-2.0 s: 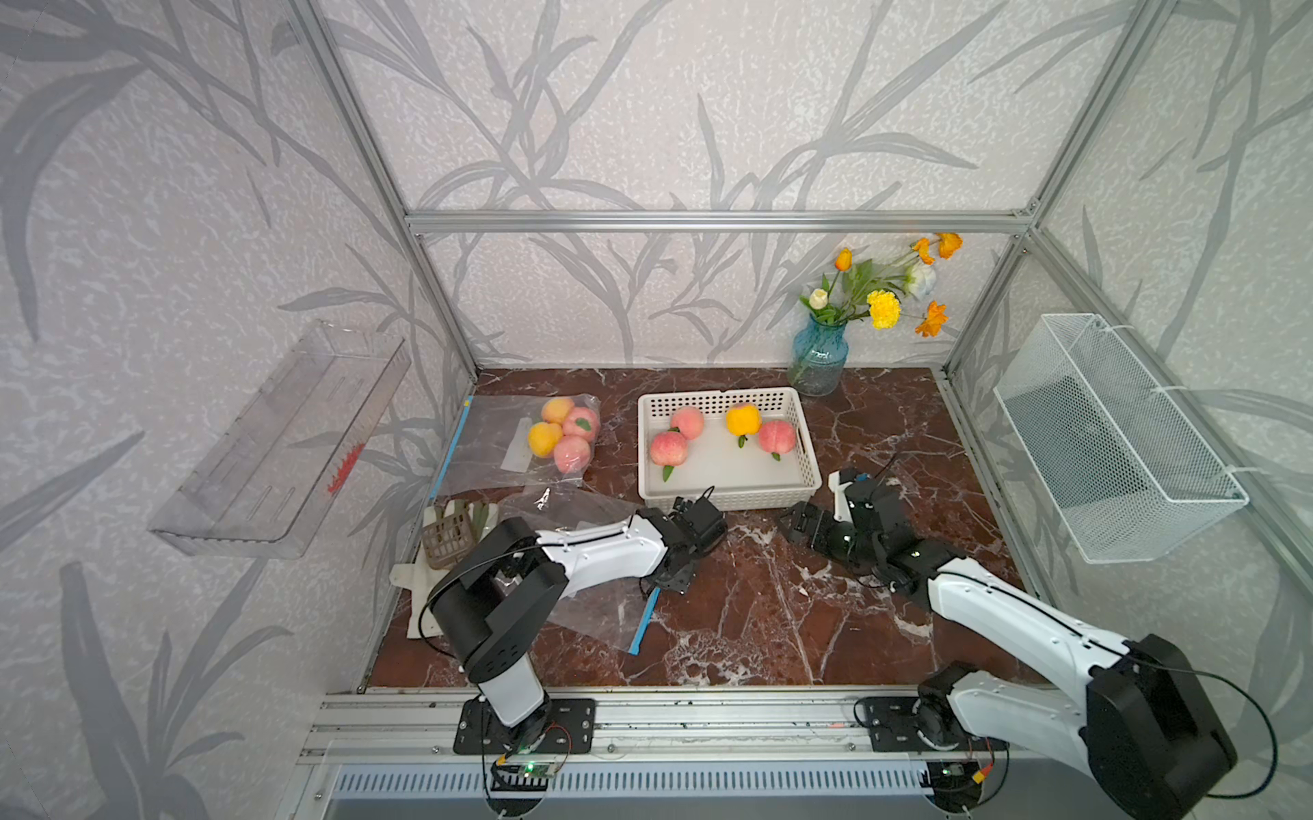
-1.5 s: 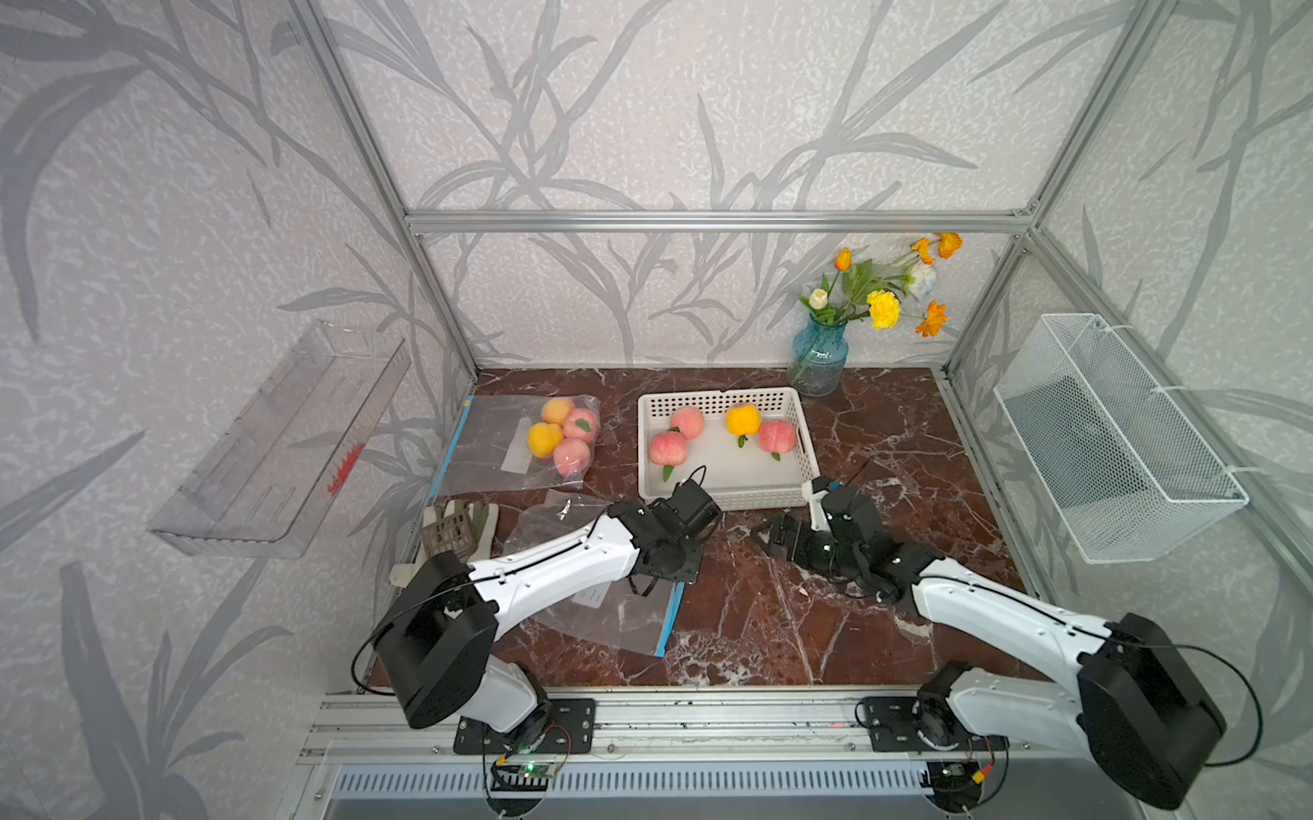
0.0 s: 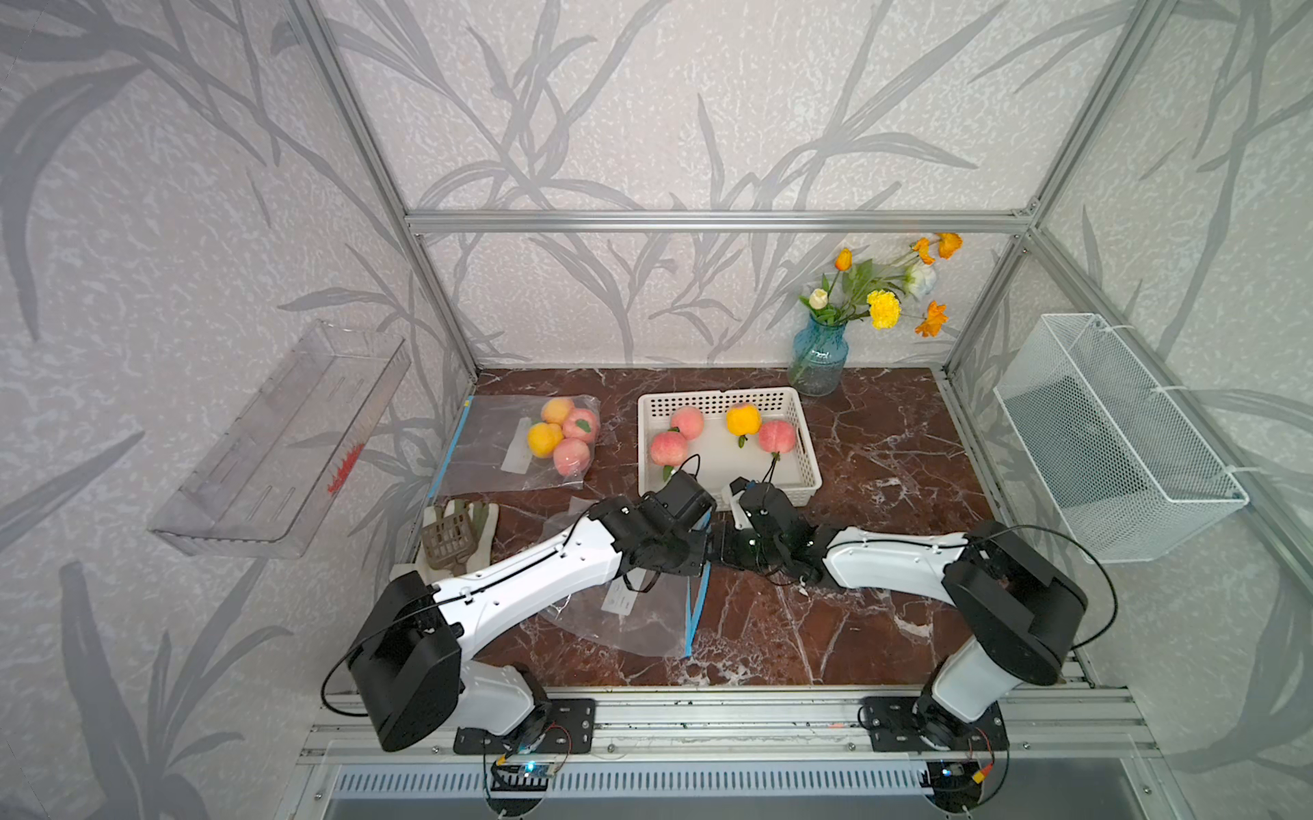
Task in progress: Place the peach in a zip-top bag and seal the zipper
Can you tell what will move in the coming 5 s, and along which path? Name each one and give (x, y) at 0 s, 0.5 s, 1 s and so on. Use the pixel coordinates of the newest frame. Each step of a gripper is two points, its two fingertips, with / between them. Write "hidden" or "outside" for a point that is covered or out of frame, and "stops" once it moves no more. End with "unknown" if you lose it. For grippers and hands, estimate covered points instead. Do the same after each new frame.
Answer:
clear zip-top bag with blue zipper: (622, 576) (628, 581) (631, 583) (634, 587) (632, 588) (628, 582) (611, 560) (597, 543) (606, 552) stops
white perforated basket: (728, 447) (728, 447) (728, 447) (728, 447) (728, 447) (728, 447) (728, 447) (728, 447) (733, 450) (745, 457) (768, 467)
pink peach with green leaf: (669, 449) (669, 449) (669, 449) (669, 449) (669, 449) (669, 449) (669, 449) (669, 449) (672, 451) (681, 457) (714, 478)
pale pink peach: (687, 422) (687, 422) (687, 422) (687, 422) (687, 422) (687, 422) (687, 422) (687, 422) (690, 425) (697, 430) (723, 445)
yellow peach: (743, 420) (743, 420) (743, 420) (743, 420) (743, 420) (743, 420) (743, 420) (743, 420) (746, 422) (755, 426) (775, 433)
reddish pink peach: (778, 435) (778, 435) (778, 435) (778, 435) (778, 435) (778, 435) (778, 435) (778, 435) (782, 436) (792, 439) (812, 443)
robot's left gripper: (690, 557)/(692, 557) (683, 565)/(704, 568) (670, 569)/(698, 574) (660, 563)/(690, 567) (667, 568)/(673, 569) (659, 551)/(660, 552) (618, 518)/(619, 518) (612, 518)/(613, 518) (654, 515)/(656, 515) (654, 514)/(655, 514) (667, 521)/(668, 521)
robot's right gripper: (695, 549)/(701, 551) (697, 544)/(698, 545) (702, 549)/(704, 550) (700, 555)/(702, 556) (698, 558)/(700, 559) (702, 559)/(715, 562) (666, 525)/(693, 521) (723, 462)/(758, 460) (753, 475)/(790, 479) (792, 475)/(830, 482) (788, 477)/(829, 483)

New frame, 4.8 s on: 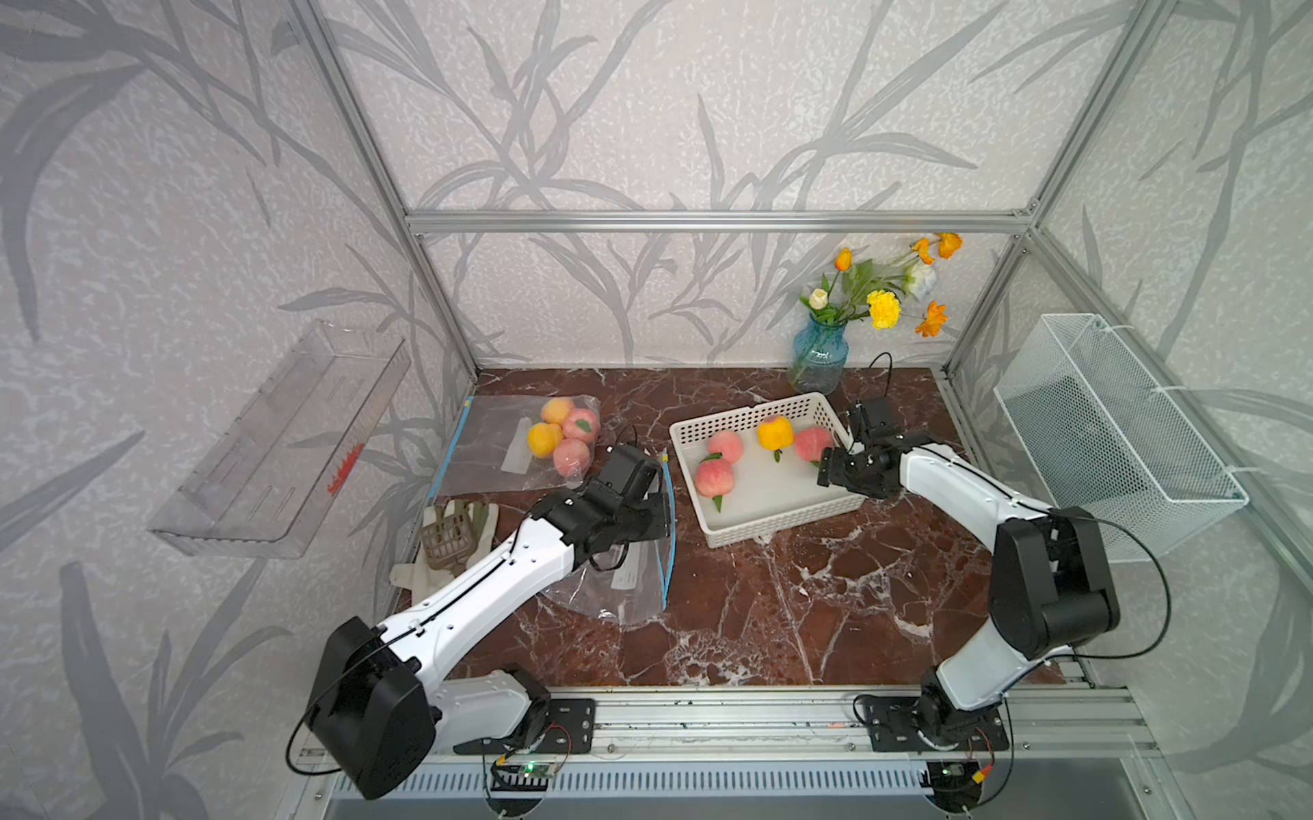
clear zip-top bag with blue zipper: (609, 553) (618, 553) (620, 553) (620, 552) (623, 544) (630, 537) stops
pink peach with green leaf: (714, 478) (714, 478) (714, 480) (724, 484) (731, 482) (721, 480) (709, 484) (707, 495) (700, 507) (692, 510) (686, 510)
robot's left gripper: (658, 517)/(659, 517) (674, 525)/(675, 525) (675, 524)/(676, 523) (675, 523)/(676, 523) (671, 508)/(672, 508) (678, 501)/(679, 500) (680, 496)/(681, 495) stops
robot's right gripper: (820, 475)/(859, 484) (727, 476)/(766, 482) (700, 474)/(738, 483) (704, 480)/(735, 487) (729, 471)/(756, 476) (714, 487)/(729, 492) (704, 484)/(713, 489) (694, 497)/(707, 502) (694, 512)/(719, 510) (682, 518)/(715, 508) (675, 518)/(710, 508)

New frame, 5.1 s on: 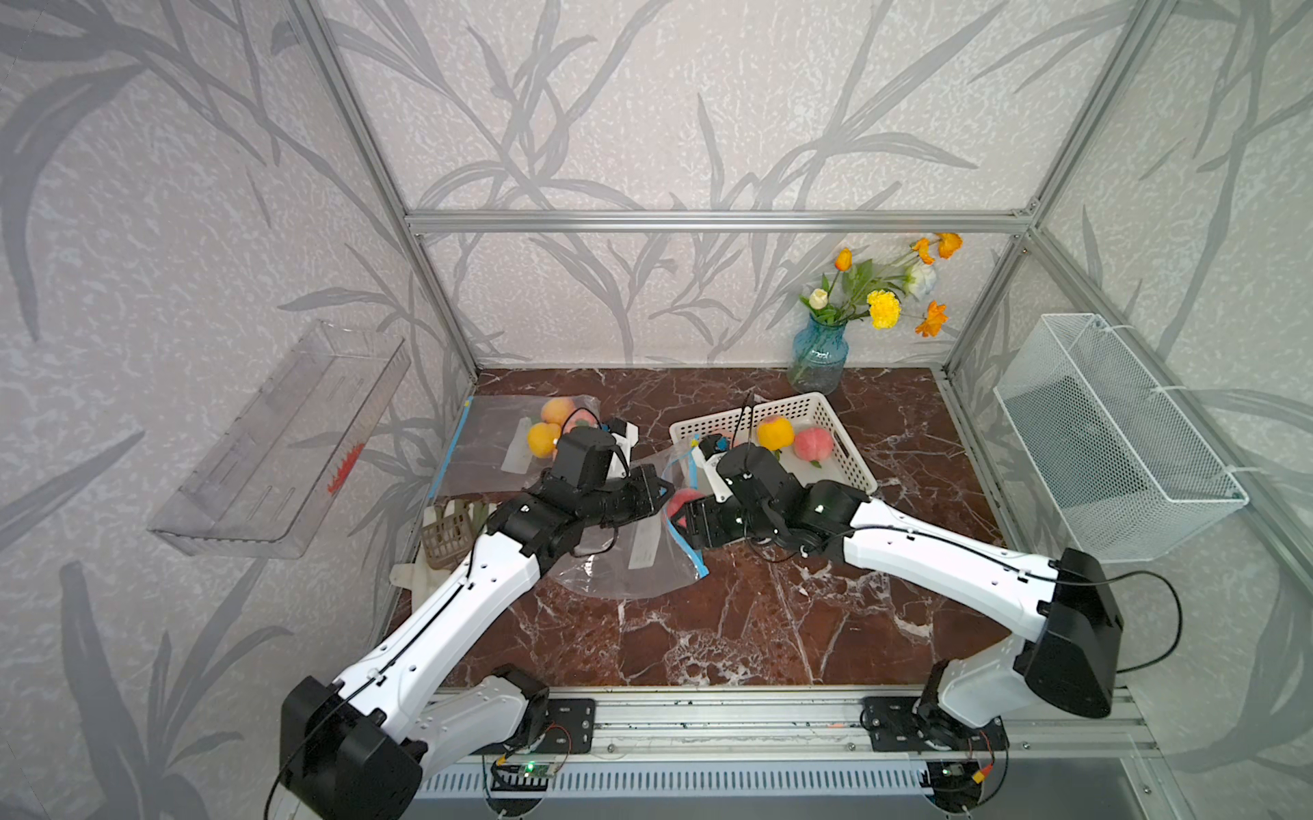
pink peach with green leaf: (685, 510) (685, 509) (687, 517) (689, 519) (681, 517) (683, 518) (684, 522) (675, 520) (667, 519) (659, 523) (651, 526)

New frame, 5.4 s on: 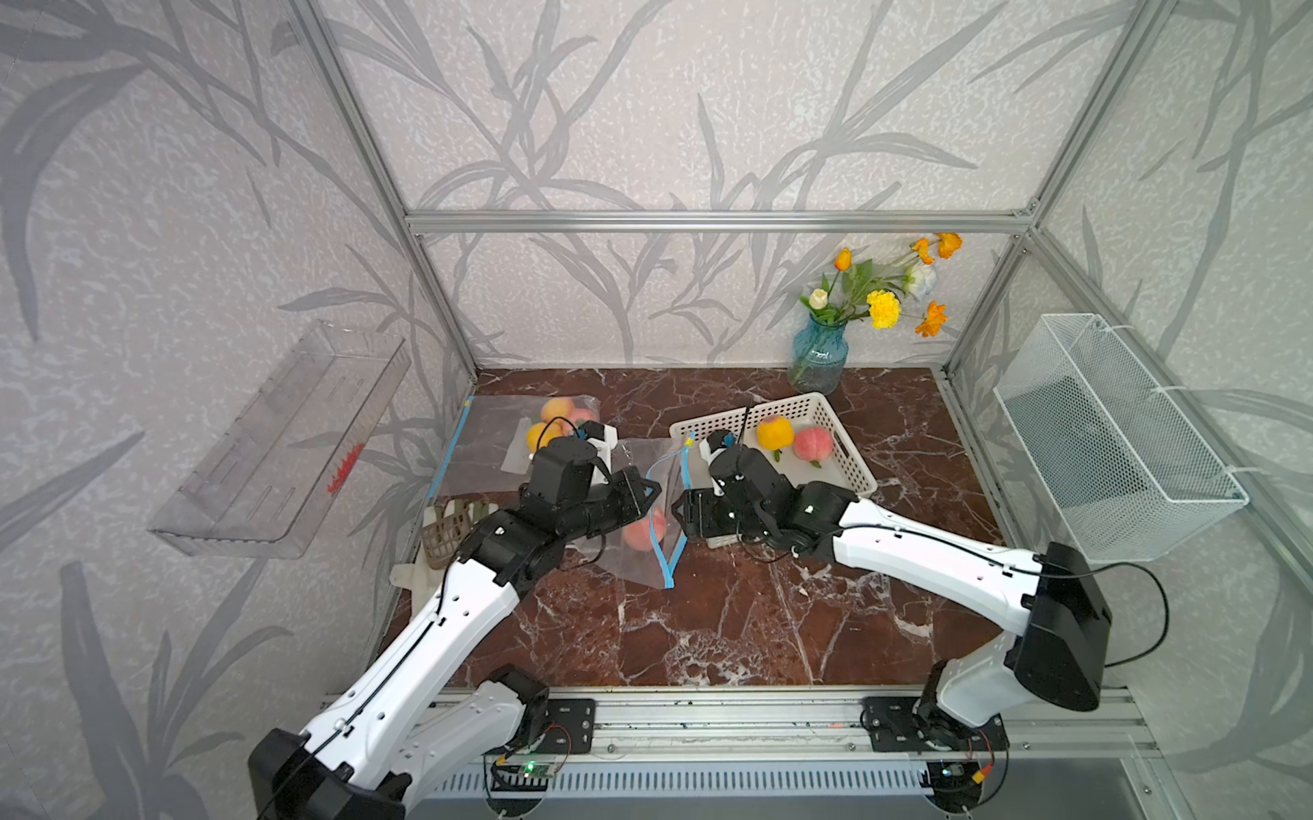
clear zip-top bag with blue zipper: (628, 510) (627, 510) (611, 489) (607, 501) (607, 522) stops
pink peach with green leaf: (644, 529) (639, 529) (625, 521) (611, 538) (599, 563) stops
pale pink peach: hidden (720, 445) hidden hidden hidden (720, 445) hidden hidden (734, 453) (753, 456) (723, 482)
robot's left gripper: (658, 489)/(659, 488) (642, 488)/(643, 488) (559, 475)/(560, 475) (587, 493)/(588, 493) (625, 494)/(626, 494) (637, 494)/(639, 494) (640, 494)/(641, 494) (640, 494)/(641, 494) (641, 495)/(643, 495) stops
robot's right gripper: (674, 508)/(707, 505) (667, 517)/(671, 516) (656, 482)/(658, 481) (642, 511)/(659, 505) (692, 464)/(738, 456) (708, 453)/(753, 454) (703, 450)/(743, 449) (708, 452)/(743, 451) (715, 459)/(744, 457) (737, 459)/(767, 456) (702, 500)/(724, 490)

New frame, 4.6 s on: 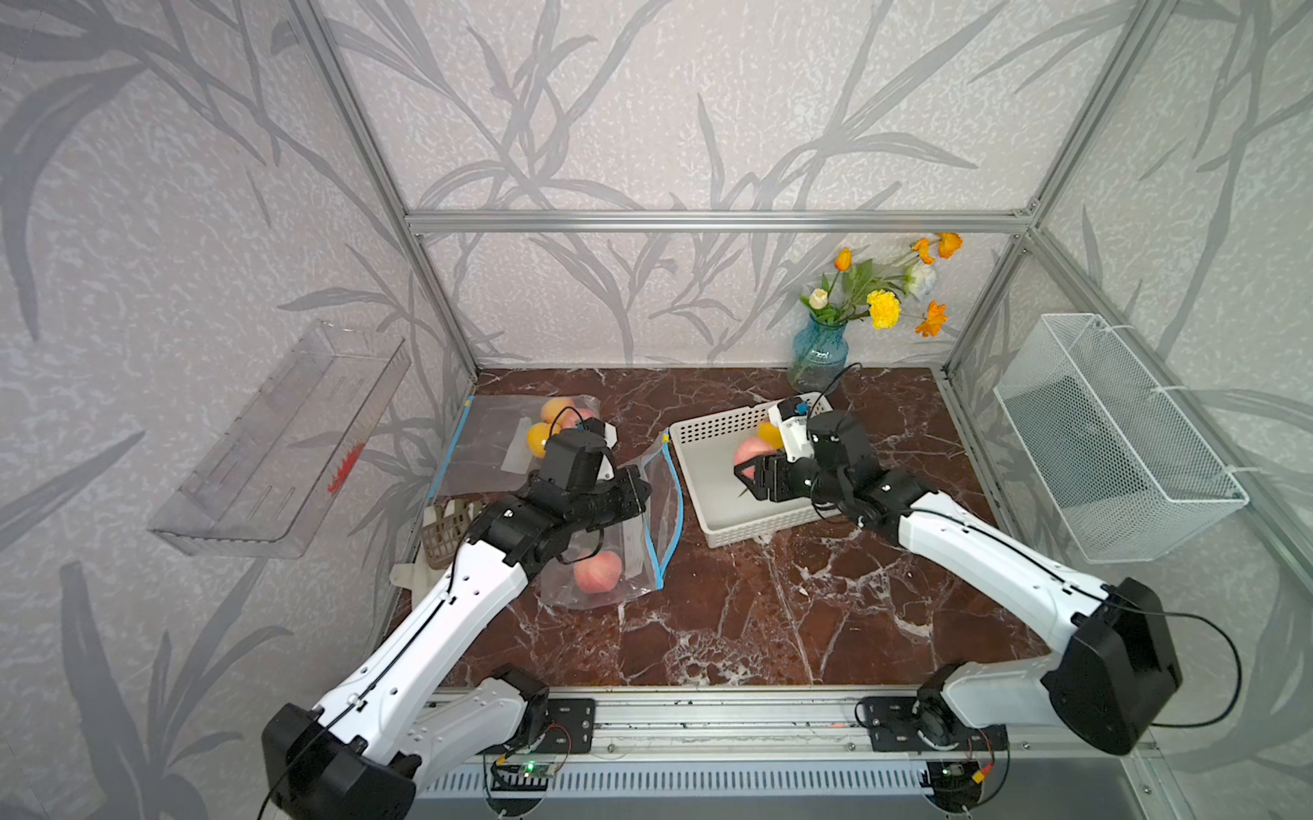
pale pink peach: (757, 457) (714, 488) (684, 498) (676, 498) (663, 501) (657, 503) (646, 518) (626, 551) stops
robot's left gripper: (648, 489)/(649, 489) (647, 487)/(648, 487) (645, 484)/(646, 484) (641, 482)/(642, 481) (642, 479)/(643, 478) (640, 481)/(641, 480) (638, 480)/(639, 480) (637, 480)/(638, 480) (624, 475)/(625, 474) (624, 478)/(625, 477) (638, 480)/(639, 480)
robot's right gripper: (735, 471)/(763, 466) (696, 504)/(717, 493) (664, 513)/(683, 501) (658, 512)/(682, 501) (655, 522)/(690, 503) (656, 519)/(694, 498) (664, 515)/(704, 497) (655, 512)/(696, 498) (668, 509)/(699, 501) (677, 501)/(711, 490) (743, 454)/(796, 448)

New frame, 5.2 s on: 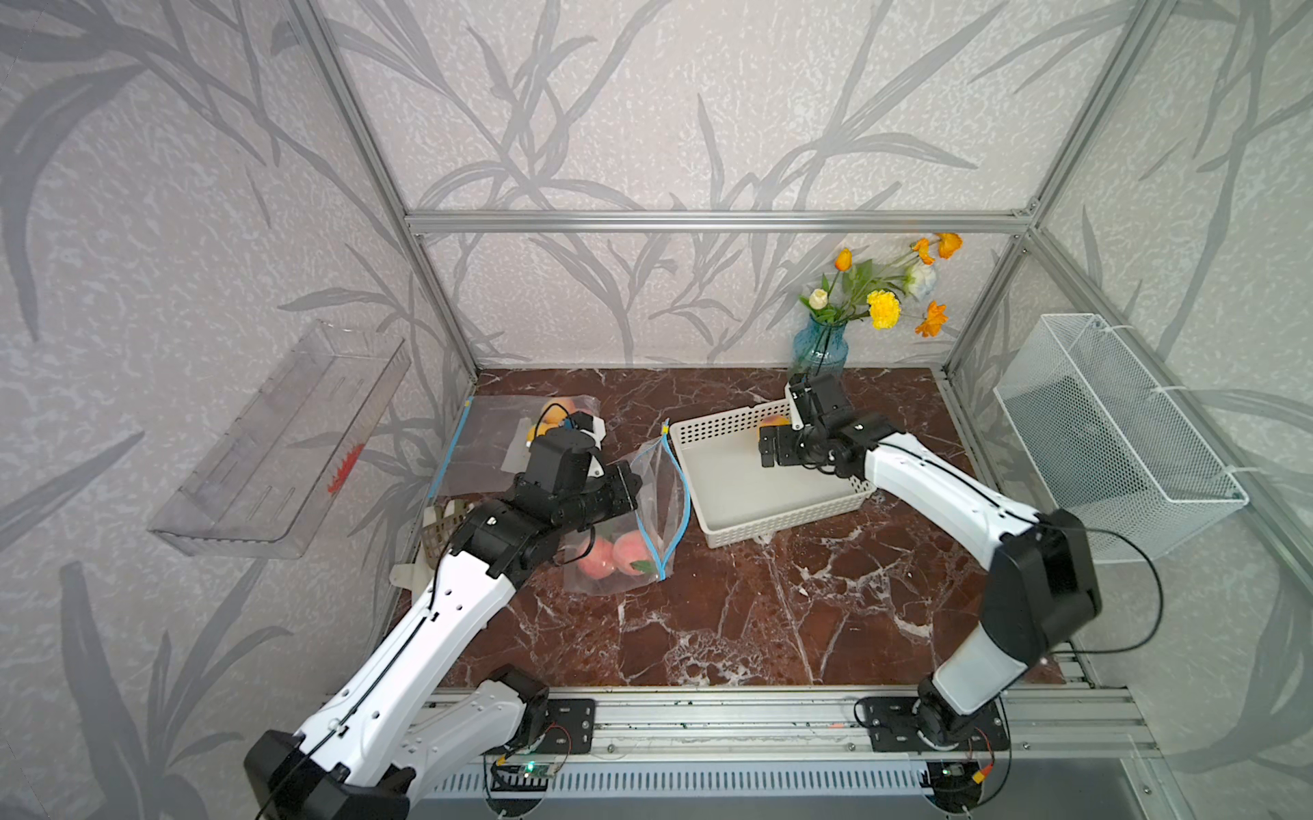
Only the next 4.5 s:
yellow peach: (775, 433) (774, 434) (772, 435) (767, 426) (762, 426) (737, 455) (703, 476) (680, 486) (666, 494) (659, 495)
robot's right gripper: (760, 446)/(809, 443) (748, 437)/(790, 424) (753, 442)/(788, 429) (750, 448)/(781, 439) (756, 415)/(787, 406) (722, 473)/(743, 455) (697, 487)/(714, 464) (658, 498)/(683, 476) (658, 504)/(687, 477) (644, 515)/(677, 483)

